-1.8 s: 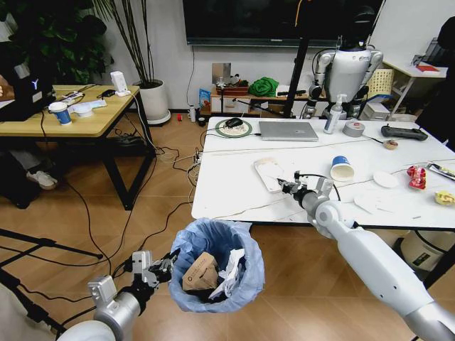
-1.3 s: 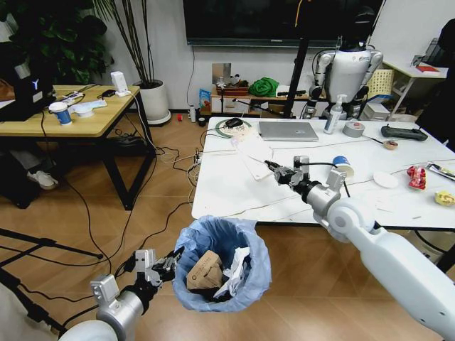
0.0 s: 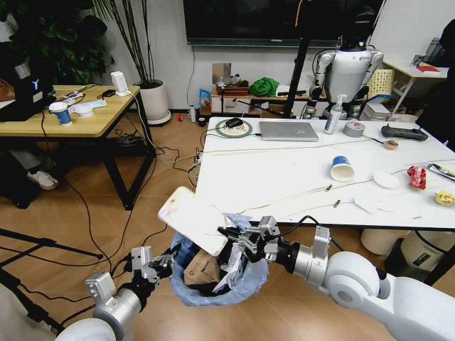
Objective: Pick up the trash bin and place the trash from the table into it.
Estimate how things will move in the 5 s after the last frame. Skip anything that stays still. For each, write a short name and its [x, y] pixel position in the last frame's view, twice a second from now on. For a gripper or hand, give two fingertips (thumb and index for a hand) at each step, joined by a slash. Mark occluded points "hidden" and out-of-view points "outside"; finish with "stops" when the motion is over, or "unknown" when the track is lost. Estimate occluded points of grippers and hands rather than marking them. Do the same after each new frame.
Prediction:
trash bin with blue liner: [220, 260] [215, 260] [215, 258] [214, 260] [212, 260] [210, 260] [208, 260] [199, 267] [196, 270] [200, 272] [200, 272]
clear plastic blister package: [196, 221] [198, 222] [187, 227] [187, 226] [185, 233] [183, 240] [181, 247] [177, 258] [183, 267] [194, 272] [197, 272]
robot's left gripper: [178, 246]/[178, 246] [176, 246]/[176, 246] [175, 245]/[175, 245] [175, 247]/[175, 247] [173, 245]/[173, 245] [170, 246]/[170, 246] [168, 248]/[168, 248] [157, 254]/[157, 254] [155, 264]/[155, 264] [160, 261]/[160, 261] [161, 262]/[161, 262]
robot's right gripper: [221, 230]/[221, 230] [227, 226]/[227, 226] [212, 236]/[212, 236] [212, 234]/[212, 234] [216, 237]/[216, 238] [220, 229]/[212, 242] [227, 213]/[210, 238] [238, 186]/[219, 205] [253, 193]/[234, 211] [299, 192]/[277, 201] [356, 194]/[330, 191]

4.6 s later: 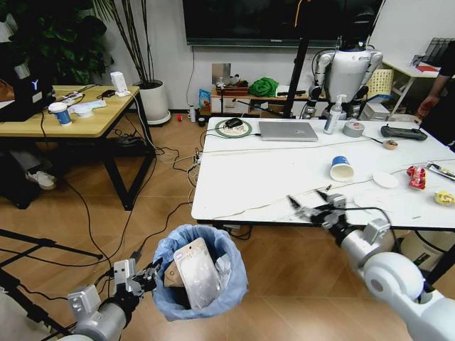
trash bin with blue liner: [200, 272] [200, 272] [203, 270] [203, 268] [203, 268] [207, 268] [210, 266] [217, 265] [227, 260] [235, 259] [235, 260]
clear plastic blister package: [197, 273] [197, 271] [198, 269] [198, 267] [199, 267] [202, 267] [206, 265] [213, 264] [223, 260] [230, 260] [230, 260]
small dark battery: hidden hidden [337, 203] [337, 203] [332, 200] [301, 196] [247, 211] [241, 226] [240, 237] [239, 234] [227, 243]
human hand on the left: outside [14, 97]/[16, 90] [20, 102]/[26, 96] [21, 107]/[26, 101] [21, 107]/[26, 100] outside outside outside outside outside outside
human hand on the right: [417, 114]/[420, 119] [420, 112]/[424, 117] [422, 112]/[424, 117] [414, 114]/[417, 119] [410, 112]/[412, 116] [401, 108]/[404, 113] [399, 106]/[401, 111] [403, 102]/[406, 107] [406, 99]/[409, 104] [439, 94]/[443, 100] [416, 91]/[419, 96]
robot's left gripper: [160, 261]/[160, 261] [160, 261]/[160, 261] [162, 260]/[162, 260] [162, 259]/[162, 259] [162, 258]/[162, 258] [165, 259]/[165, 259] [168, 256]/[168, 256] [175, 253]/[175, 253] [187, 252]/[187, 252] [196, 248]/[196, 248] [195, 249]/[195, 249]
robot's right gripper: [309, 192]/[286, 198] [353, 195]/[328, 191] [350, 204]/[326, 200] [345, 210]/[330, 207] [337, 208]/[334, 207] [314, 196]/[313, 196] [248, 219]/[248, 219] [241, 242]/[241, 242] [248, 238]/[248, 239] [247, 240]/[247, 240] [236, 244]/[236, 244]

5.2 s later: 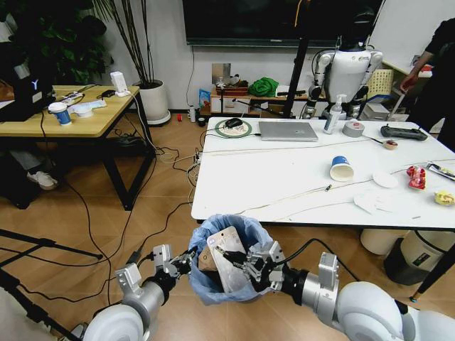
trash bin with blue liner: [234, 259] [233, 259] [229, 261] [226, 261] [225, 259] [223, 258] [222, 259] [222, 259] [223, 259] [225, 258] [227, 257]
clear plastic blister package: [229, 259] [228, 261] [225, 263] [223, 263] [222, 260] [220, 259] [219, 260] [218, 260] [219, 260] [222, 260] [224, 259]
small dark battery: [328, 188] [328, 188] [328, 188] [328, 188] [328, 188] [328, 188] [328, 188] [328, 187] [313, 190] [274, 200] [236, 210]
human hand on the left: outside outside outside outside outside [22, 91]/[27, 85] [28, 93]/[32, 87] [30, 95]/[34, 89] [31, 96]/[35, 90] outside outside
human hand on the right: [400, 88]/[404, 93] [412, 99]/[417, 104] outside outside outside outside outside outside outside outside outside
robot's left gripper: [195, 249]/[195, 249] [194, 250]/[194, 250] [188, 251]/[188, 251] [183, 253]/[183, 253] [182, 249]/[182, 248] [183, 247]/[183, 247] [181, 249]/[181, 249] [181, 249]/[181, 249] [182, 249]/[182, 249] [189, 249]/[189, 249] [188, 248]/[188, 248]
robot's right gripper: [229, 254]/[229, 254] [234, 244]/[226, 253] [276, 183]/[253, 194] [301, 170]/[278, 166] [334, 186]/[310, 182] [340, 189]/[316, 184] [336, 190]/[316, 185] [331, 190]/[323, 188] [328, 190]/[327, 190] [286, 180]/[286, 180] [236, 207]/[236, 207]

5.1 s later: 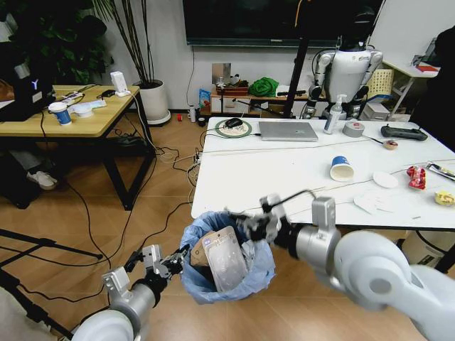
trash bin with blue liner: [227, 257] [229, 257] [230, 258] [228, 258] [223, 259] [220, 258] [220, 259] [220, 260] [221, 261] [221, 262] [221, 265]
clear plastic blister package: [225, 259] [226, 260] [228, 262] [225, 262] [221, 263] [218, 262] [218, 263] [218, 265] [219, 265] [220, 266] [219, 270]
pale blue face mask: [374, 202] [374, 202] [374, 202] [374, 202] [374, 202] [374, 202] [369, 203] [356, 204] [334, 205] [319, 205] [311, 205]
blue paper cup: [341, 169] [341, 169] [341, 169] [341, 169] [341, 169] [341, 169] [337, 169] [325, 170] [306, 170] [293, 170] [286, 170]
robot's left gripper: [187, 247]/[187, 247] [187, 245]/[187, 245] [189, 248]/[189, 248] [187, 250]/[187, 250] [181, 248]/[181, 248] [179, 248]/[179, 248] [178, 250]/[178, 250] [179, 251]/[179, 251] stops
robot's right gripper: [232, 219]/[232, 219] [231, 244]/[231, 244] [230, 234]/[221, 238] [291, 159]/[267, 159] [341, 180]/[315, 181] [350, 192]/[324, 192] [346, 200]/[321, 198] [347, 200]/[322, 197] [348, 200]/[323, 197] [350, 200]/[324, 197] [347, 197]/[320, 197]

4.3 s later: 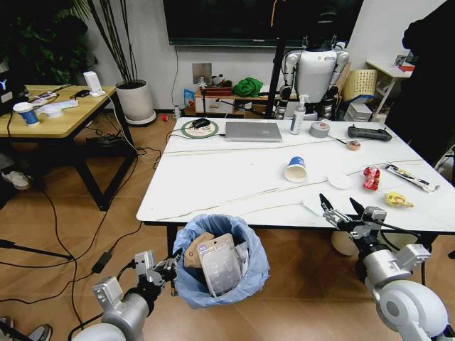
trash bin with blue liner: [221, 261] [221, 264] [221, 267] [219, 266] [218, 265] [218, 265] [219, 263] [220, 263] [226, 267] [227, 274] [228, 276]
clear plastic blister package: [220, 265] [219, 268] [219, 271] [218, 271] [217, 269] [217, 269] [217, 268] [219, 267] [225, 272] [225, 278] [227, 280]
pale blue face mask: [322, 205] [314, 205] [307, 205] [304, 205] [304, 205] [304, 205] [304, 203] [309, 189] [249, 200] [230, 246] [226, 258]
blue paper cup: [296, 170] [289, 170] [282, 170] stops
robot's left gripper: [180, 251]/[180, 251] [180, 252]/[180, 252] [179, 256]/[179, 256] [177, 255]/[178, 255] [177, 254]/[177, 254] [177, 254]/[177, 254] [177, 253]/[177, 253] [178, 252]/[178, 252] [185, 255]/[185, 255] [184, 261]/[184, 261] [186, 264]/[186, 264]
robot's right gripper: [349, 200]/[324, 197] [350, 200]/[324, 199] [342, 200]/[315, 198] [326, 201]/[303, 199] [318, 202]/[295, 202] [315, 204]/[296, 204] [311, 208]/[304, 208] [308, 192]/[308, 192] [250, 204]/[250, 204] [236, 247]/[236, 247] [234, 254]/[231, 261]

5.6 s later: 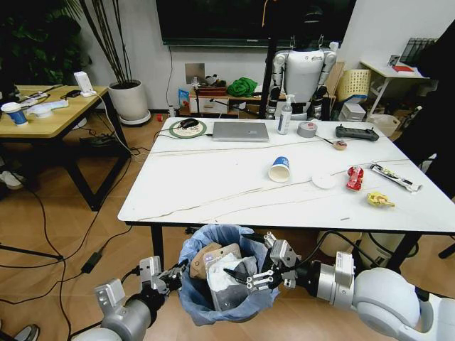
pale blue face mask: [230, 271] [230, 254] [235, 237] [223, 241] stops
blue paper cup: [279, 170] [279, 170] [279, 170] [279, 170] [279, 170] [279, 170] [279, 170] [274, 163] [268, 156] [249, 174] [210, 230]
robot's right gripper: [242, 239]/[229, 269] [248, 222]/[230, 251] [259, 206]/[241, 232] [264, 194]/[245, 217] [294, 180]/[271, 185] [303, 169]/[281, 171] [299, 169]/[279, 171] [293, 171]/[286, 171] [288, 167]/[288, 167] [267, 172]/[267, 172] [220, 225]/[220, 225]

